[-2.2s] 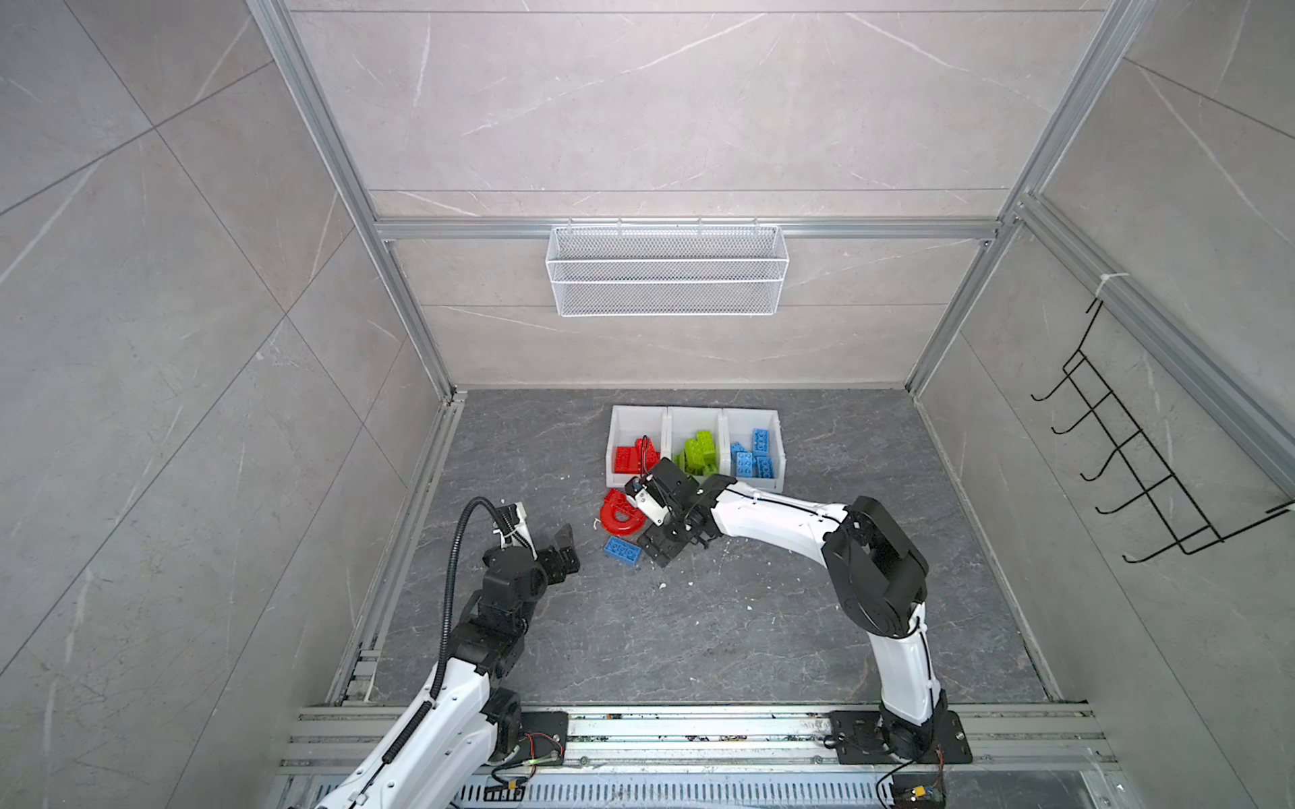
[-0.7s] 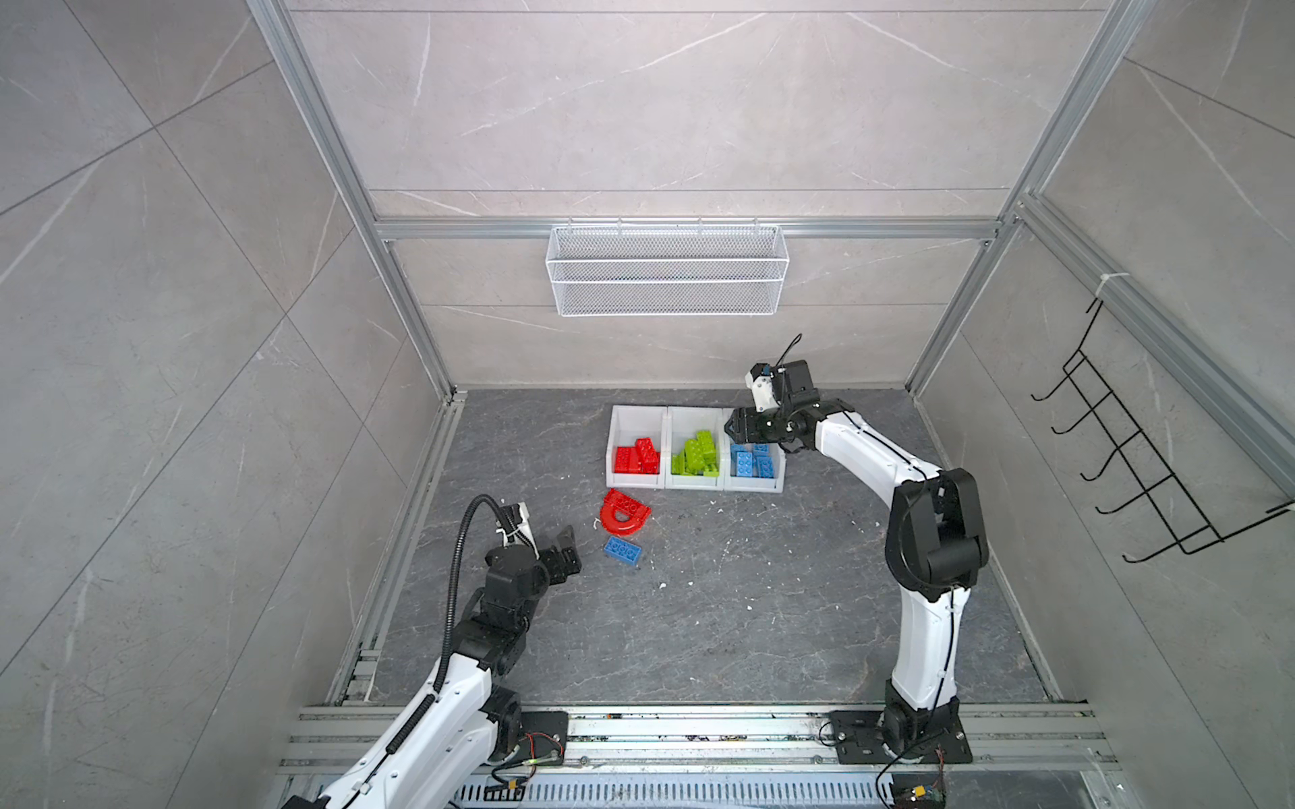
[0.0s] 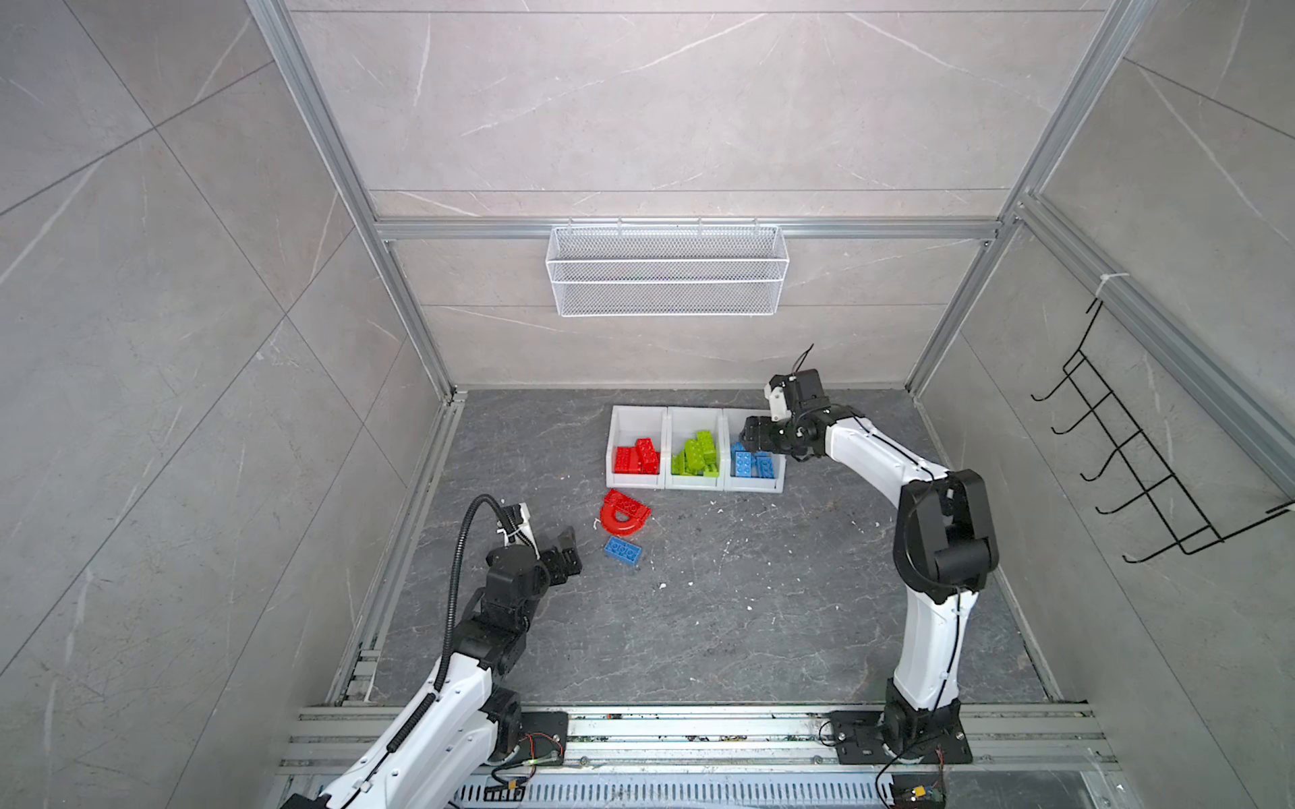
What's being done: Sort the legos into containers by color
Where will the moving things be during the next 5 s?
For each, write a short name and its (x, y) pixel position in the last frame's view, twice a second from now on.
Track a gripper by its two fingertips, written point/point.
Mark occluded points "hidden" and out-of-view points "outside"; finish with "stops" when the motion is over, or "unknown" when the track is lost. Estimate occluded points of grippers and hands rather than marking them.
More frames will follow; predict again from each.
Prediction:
long blue lego brick: (623, 550) (623, 550) (623, 550) (631, 550) (640, 550) (651, 548) (727, 462) (750, 419) (753, 436) stops
left gripper: (569, 532)/(581, 564) (563, 538)/(575, 566) (566, 538)/(578, 566) (567, 538)/(579, 566) (568, 538)/(580, 566) (569, 538)/(581, 566) (569, 538)/(581, 566) (570, 538)/(581, 566) (571, 538)/(583, 566) (582, 532)/(590, 561) (598, 518)/(604, 542)
right gripper: (745, 427)/(745, 445) (654, 500)/(676, 522) (625, 553)/(647, 574) (627, 562)/(646, 583) (636, 560)/(651, 582) (646, 557)/(658, 579) (717, 472)/(727, 493) (745, 416)/(748, 434) (745, 426)/(747, 444) (762, 447)/(774, 475) (771, 478)/(788, 514)

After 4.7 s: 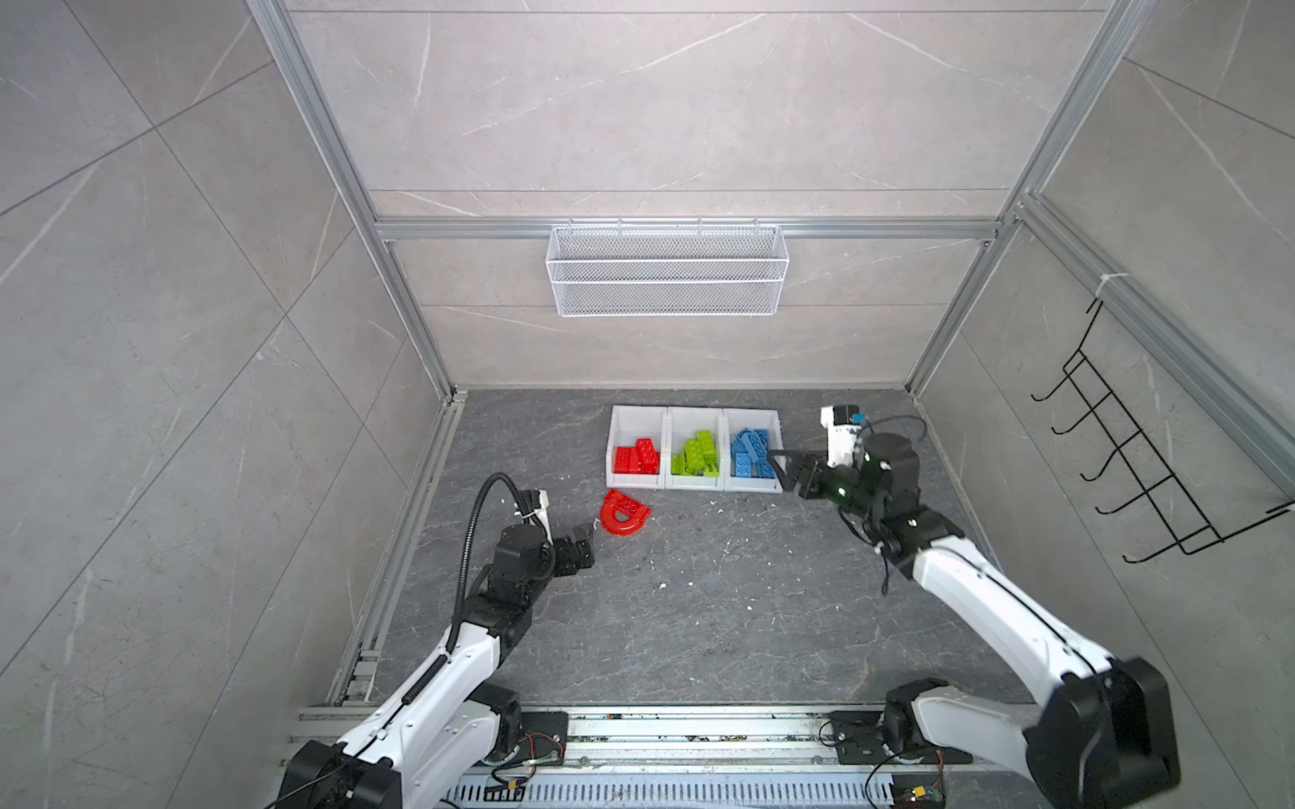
red arch lego piece: (623, 514) (623, 514) (624, 517) (625, 522) (624, 552) (621, 566) stops
left gripper: (587, 530)/(593, 558) (605, 510)/(611, 532) (615, 514)/(619, 535) (619, 514)/(621, 534) (612, 528)/(614, 553) (568, 531)/(577, 562) (551, 539)/(563, 570) (542, 534)/(559, 568) stops
right gripper: (769, 455)/(785, 487) (773, 493)/(789, 532) (771, 491)/(790, 532) (771, 491)/(791, 532) (713, 508)/(740, 542) (633, 540)/(660, 561) (616, 552)/(636, 568) (609, 550)/(629, 565) (609, 551)/(629, 566) (615, 551)/(635, 565) (622, 552)/(642, 566)

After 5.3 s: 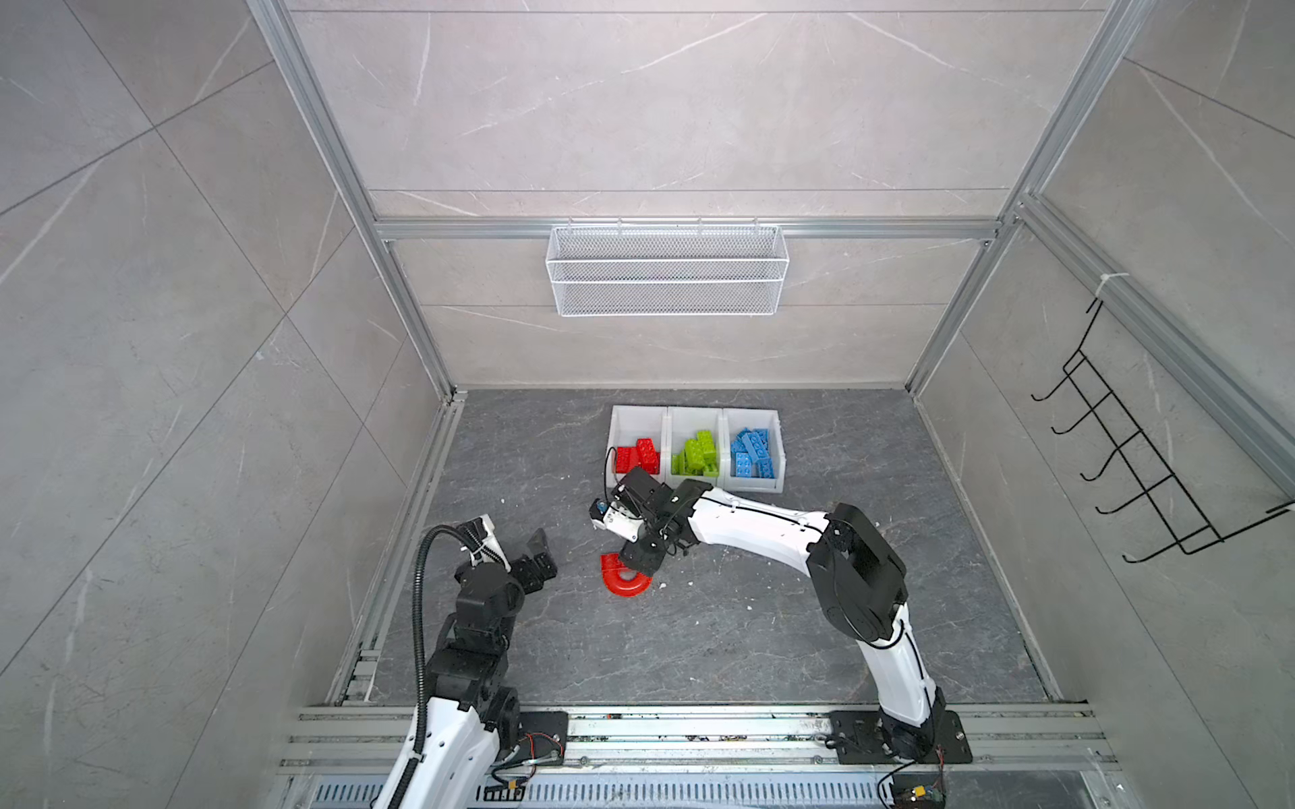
red arch lego piece: (625, 572) (624, 567) (623, 562) (631, 526) (625, 448) (632, 428) (640, 436) stops
left gripper: (540, 534)/(556, 568) (539, 534)/(555, 568) (538, 534)/(554, 568) (538, 534)/(554, 568) (538, 534)/(554, 568) (538, 534)/(554, 568) (538, 534)/(554, 568) (529, 532)/(546, 564) (532, 508)/(546, 538) stops
right gripper: (623, 558)/(643, 572) (619, 557)/(637, 568) (615, 556)/(631, 564) (623, 520)/(639, 530) (620, 446)/(635, 460) (628, 425)/(641, 439) (630, 422)/(642, 440) (657, 386)/(673, 414) (771, 412)/(799, 454) (800, 440)/(813, 478) (830, 468)/(828, 501)

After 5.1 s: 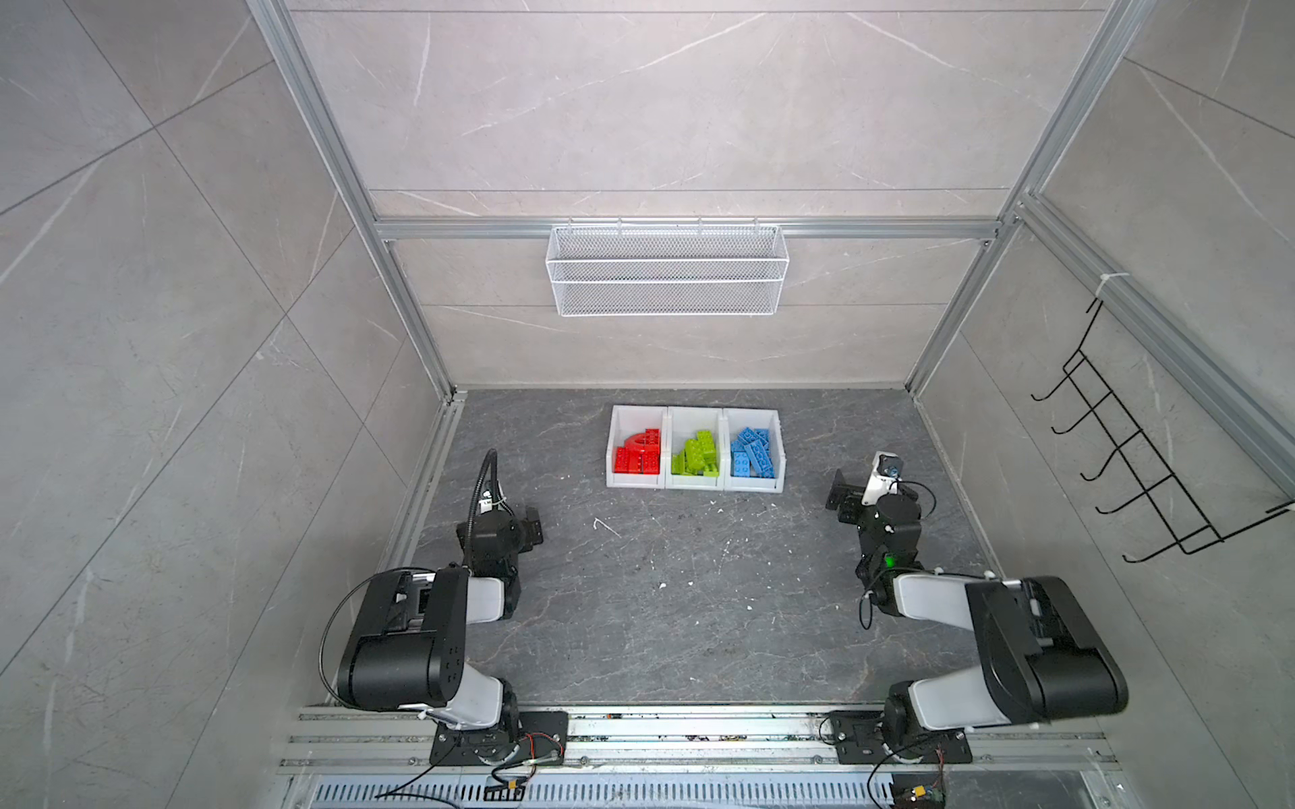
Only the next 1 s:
right gripper: (838, 475)/(832, 508) (850, 461)/(844, 496) (822, 498)/(819, 530)

